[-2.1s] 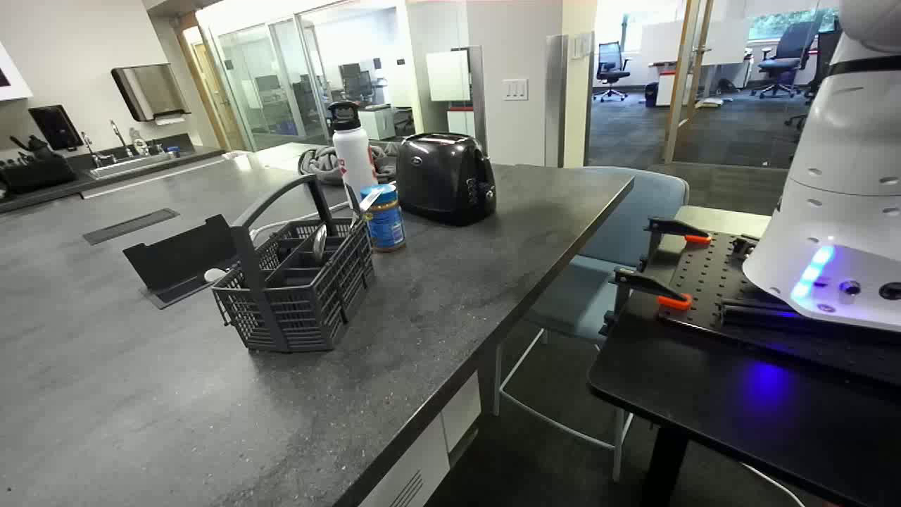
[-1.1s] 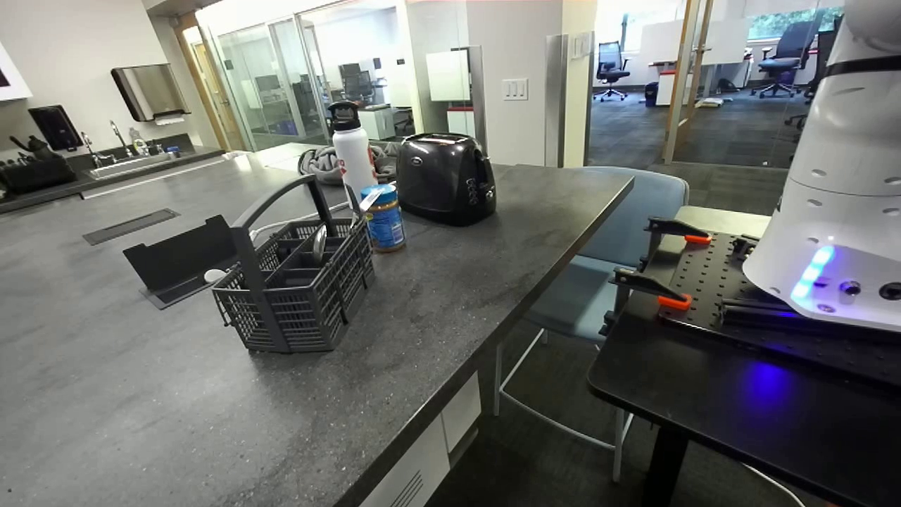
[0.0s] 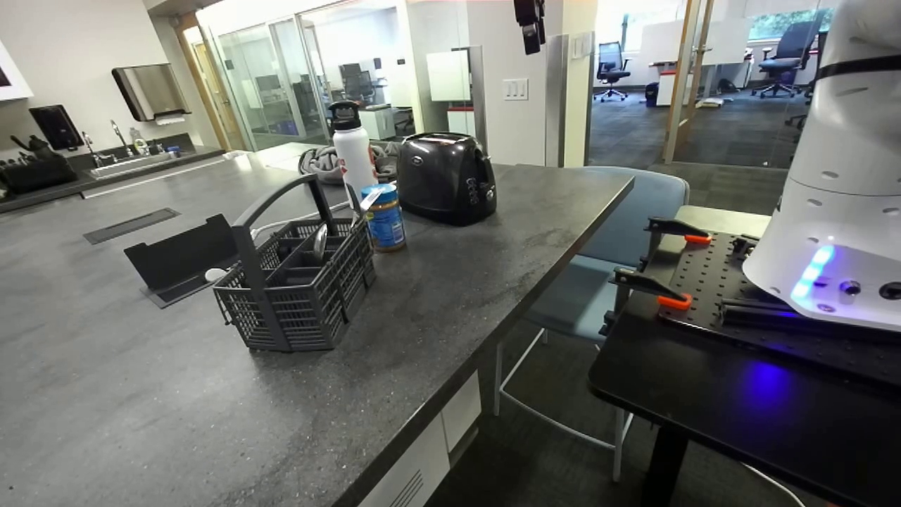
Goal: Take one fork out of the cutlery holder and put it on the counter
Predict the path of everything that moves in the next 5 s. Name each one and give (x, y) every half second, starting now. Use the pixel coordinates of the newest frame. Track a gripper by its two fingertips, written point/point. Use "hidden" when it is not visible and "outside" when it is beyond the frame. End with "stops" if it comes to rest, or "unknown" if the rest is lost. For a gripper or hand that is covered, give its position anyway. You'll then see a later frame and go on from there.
silver fork: (351, 234) (351, 234) (351, 234) (351, 234) (351, 234) (351, 234) (351, 234) (351, 234) (348, 233) (340, 230) (336, 196)
gripper: (536, 46)/(532, 54) (495, 68)/(489, 77) (431, 107)/(411, 125) (392, 141)/(367, 162) (360, 161)/(333, 183) (361, 168)/(333, 190) (362, 174)/(333, 198) (357, 184)/(337, 201) (352, 190)/(349, 193) (343, 185)/(342, 186) (339, 145)/(338, 146)

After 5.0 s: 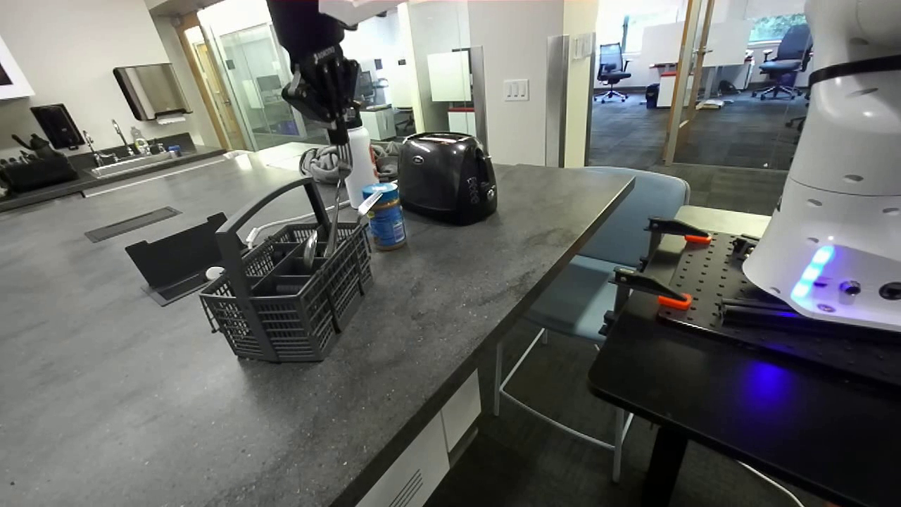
silver fork: (336, 196) (377, 173) (418, 150) (457, 128) (472, 127) (497, 117) (544, 103) (564, 112) (565, 123) (565, 132) (563, 146)
gripper: (339, 145)/(338, 146) (358, 76)/(357, 76) (416, 61)/(415, 62) (484, 79)/(483, 79) (495, 80)/(494, 80) (521, 73)/(521, 73) (569, 62)/(568, 62) (583, 79)/(582, 79) (580, 85)/(580, 85) (582, 94)/(581, 94) (575, 120)/(575, 120)

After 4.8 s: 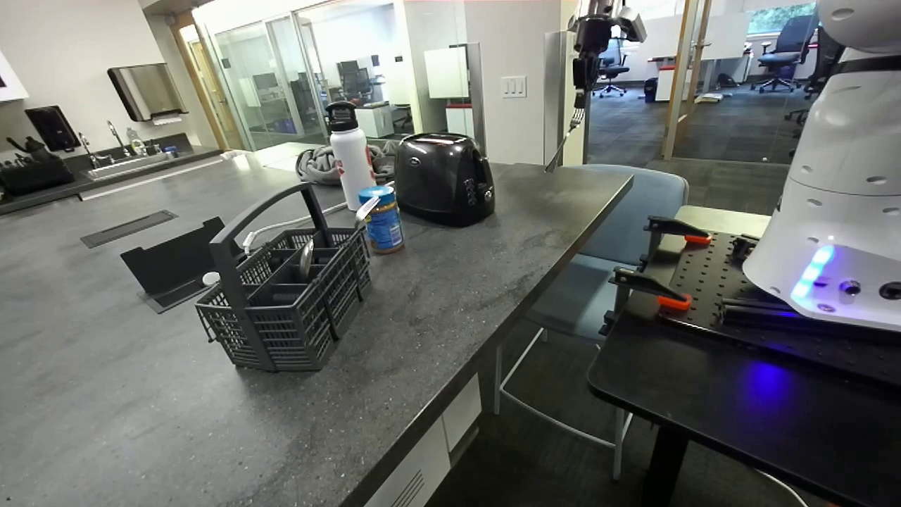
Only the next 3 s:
silver fork: (566, 137) (559, 160) (553, 176) (551, 190) (550, 197) stops
gripper: (579, 109)/(579, 108) (568, 134)/(568, 134) (563, 151)/(563, 151) (562, 164)/(561, 163) (568, 148)/(564, 139) (564, 104)/(552, 96) (564, 68)/(542, 69)

